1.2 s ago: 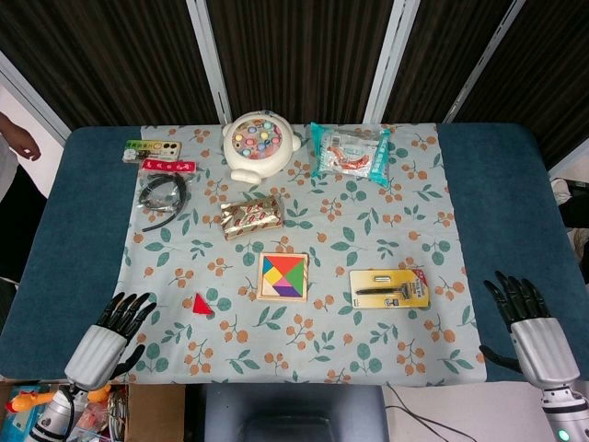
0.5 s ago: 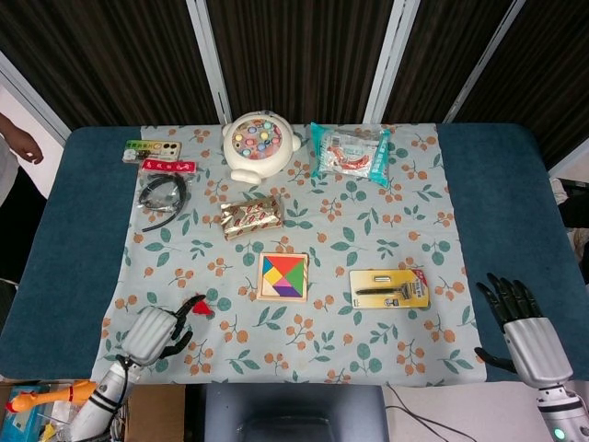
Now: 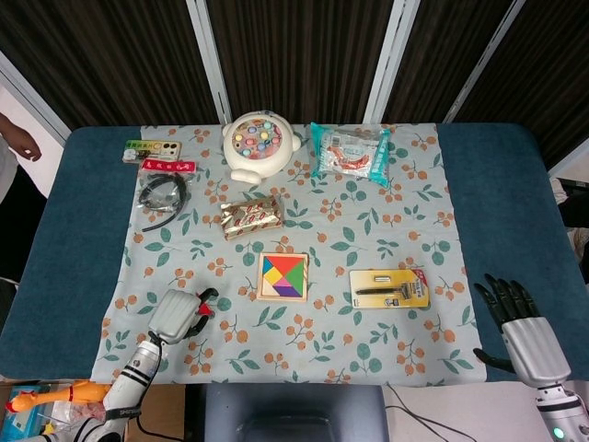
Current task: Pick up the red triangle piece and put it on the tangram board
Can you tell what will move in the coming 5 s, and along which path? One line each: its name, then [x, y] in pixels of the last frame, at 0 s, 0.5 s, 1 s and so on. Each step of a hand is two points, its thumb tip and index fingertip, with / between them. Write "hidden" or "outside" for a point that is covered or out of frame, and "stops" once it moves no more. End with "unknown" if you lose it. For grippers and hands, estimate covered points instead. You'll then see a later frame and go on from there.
red triangle piece: [201, 306] [201, 306] [202, 307] [200, 303] [211, 298] [243, 296] [266, 294] [272, 291] stops
left robot hand: [206, 317]/[216, 295] [203, 316]/[214, 296] [202, 315]/[211, 297] [200, 310]/[204, 295] [210, 306]/[215, 291] [242, 304]/[246, 289] [266, 302]/[269, 286] [271, 299]/[275, 283] [270, 296]/[272, 281] [270, 297]/[273, 281] [271, 298]/[277, 278]
right robot hand: [474, 350]/[475, 284] [474, 350]/[475, 284] [476, 350]/[477, 285] [474, 350]/[475, 285] [472, 352]/[471, 285] [472, 355]/[471, 288] [479, 357]/[479, 289] [483, 358]/[485, 290] stops

